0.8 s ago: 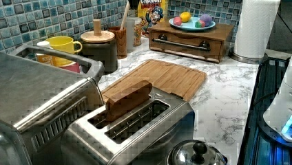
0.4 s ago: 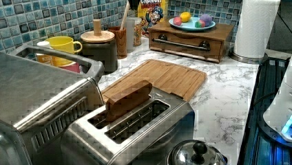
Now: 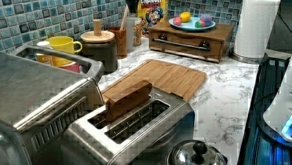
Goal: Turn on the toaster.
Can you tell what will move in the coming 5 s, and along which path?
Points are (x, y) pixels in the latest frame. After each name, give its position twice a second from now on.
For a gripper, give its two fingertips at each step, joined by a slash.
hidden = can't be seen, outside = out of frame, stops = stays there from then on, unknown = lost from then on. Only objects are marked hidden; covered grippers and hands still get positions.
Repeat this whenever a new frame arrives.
black robot gripper: (132, 13)/(135, 12) (138, 29)/(140, 28) (144, 45)/(146, 43) (154, 51)/(157, 49) (170, 57)/(172, 56) (190, 76)/(192, 74) (198, 85)/(200, 83) (184, 88)/(186, 87) (177, 90)/(179, 88) (173, 95)/(175, 93) (174, 100)/(176, 98)

